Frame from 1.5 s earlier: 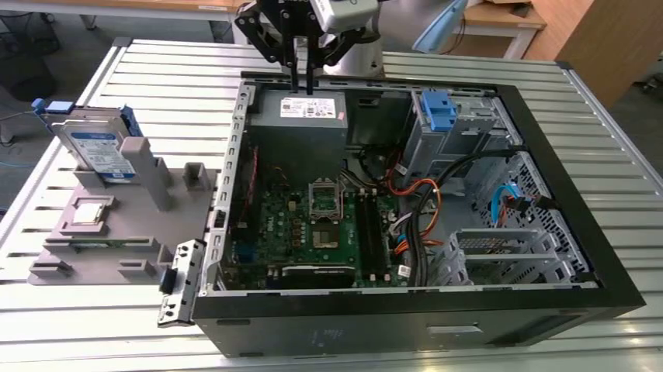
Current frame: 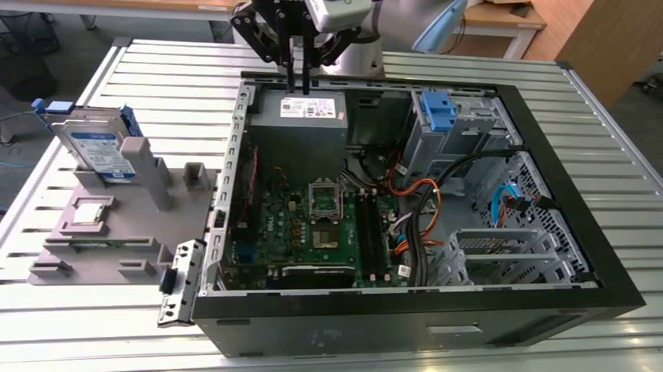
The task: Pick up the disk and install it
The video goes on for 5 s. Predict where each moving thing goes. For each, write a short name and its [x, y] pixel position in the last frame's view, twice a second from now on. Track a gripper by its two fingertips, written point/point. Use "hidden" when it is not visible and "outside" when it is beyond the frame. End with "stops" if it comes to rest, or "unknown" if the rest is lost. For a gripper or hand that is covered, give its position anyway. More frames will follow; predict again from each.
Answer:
gripper: [305, 96]/[293, 95] [302, 96]/[290, 95] [299, 96]/[287, 95] [298, 96]/[286, 95] [298, 96]/[286, 95] [296, 96]/[284, 95] [291, 96]/[279, 96] [285, 96]/[273, 96] stops

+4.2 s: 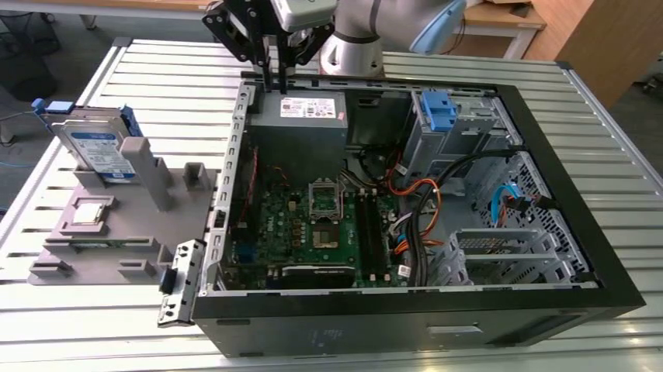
gripper: [283, 96]/[271, 96] [282, 96]/[270, 96] [280, 96]/[269, 96] [279, 96]/[267, 96] [273, 96]/[261, 96] [265, 97]/[253, 96] [258, 97]/[246, 97] [257, 97]/[245, 97] [256, 97]/[244, 97] [251, 97]/[239, 97] [249, 98]/[237, 97]

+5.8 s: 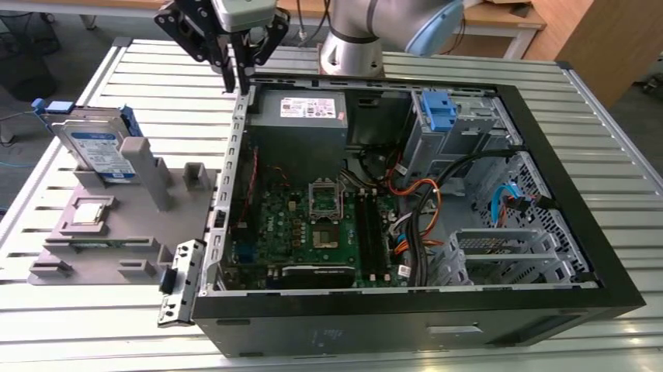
gripper: [246, 98]/[234, 98] [240, 98]/[228, 98] [235, 99]/[223, 99] [228, 99]/[216, 99] [222, 100]/[210, 100] [215, 100]/[203, 100] [205, 101]/[193, 101] [195, 102]/[183, 102] [185, 103]/[173, 103] [174, 104]/[161, 104] [162, 105]/[150, 104]

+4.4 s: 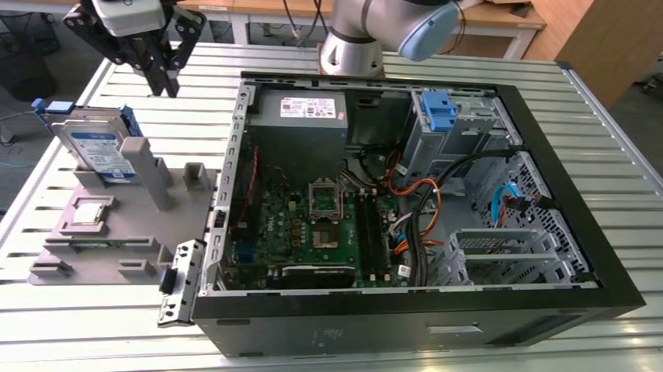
gripper: [176, 104]/[164, 104] [164, 105]/[152, 104] [154, 105]/[142, 105] [146, 106]/[134, 106] [146, 106]/[133, 106] [142, 106]/[137, 106] [139, 106]/[139, 106] [134, 106]/[133, 106] [132, 106]/[131, 106] [127, 107]/[126, 107] [114, 109]/[113, 109]

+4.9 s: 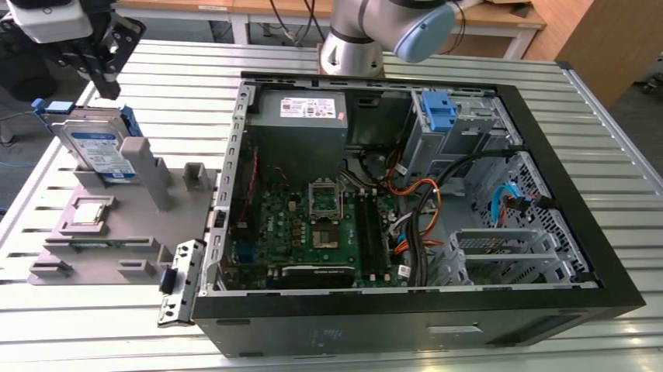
gripper: [117, 108]/[116, 108] [103, 110]/[103, 110] [95, 111]/[95, 111] [91, 111]/[90, 111] [87, 111]/[87, 111] [87, 112]/[86, 112] [84, 113]/[84, 113] stops

